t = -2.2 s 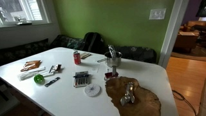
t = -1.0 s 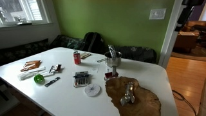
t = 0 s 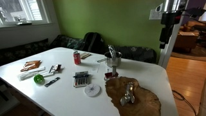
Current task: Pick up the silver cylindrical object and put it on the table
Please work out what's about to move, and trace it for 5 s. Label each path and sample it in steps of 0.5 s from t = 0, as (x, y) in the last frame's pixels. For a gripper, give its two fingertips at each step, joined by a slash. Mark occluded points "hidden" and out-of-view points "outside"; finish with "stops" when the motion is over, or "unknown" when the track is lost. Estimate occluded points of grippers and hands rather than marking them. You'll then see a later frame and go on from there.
silver metal cylinder: (114, 71) (114, 71) (114, 71) (114, 71) (114, 71) (114, 71) (114, 71) (114, 71) (114, 71) (115, 70) (118, 61)
gripper: (166, 43)/(162, 48) (158, 56)/(153, 63) (143, 51)/(135, 55) (135, 54)/(127, 56) (132, 58)/(124, 61) (129, 61)/(120, 65) (125, 63)/(116, 66) (121, 66)/(112, 69) (118, 68)/(111, 71) (116, 70)/(113, 71) (115, 61)/(112, 62)

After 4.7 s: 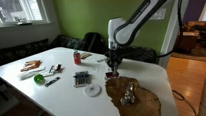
silver metal cylinder: (115, 70) (119, 57) (133, 56) (135, 52) (132, 50) (129, 52) (127, 54) (126, 55) stops
gripper: (116, 69)/(113, 71) (120, 56)/(116, 56) (141, 56)/(136, 57) (138, 53)/(134, 53) (133, 50)/(129, 50) (132, 50)/(129, 50) (129, 55)/(126, 55) (128, 55)/(125, 55) (127, 55)/(124, 55) (127, 56)/(123, 55) (128, 54)/(121, 53)

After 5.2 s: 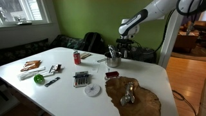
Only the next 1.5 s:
gripper: (128, 54)/(120, 53) (127, 55)/(120, 53) (127, 55)/(119, 54) (126, 48)/(118, 46)

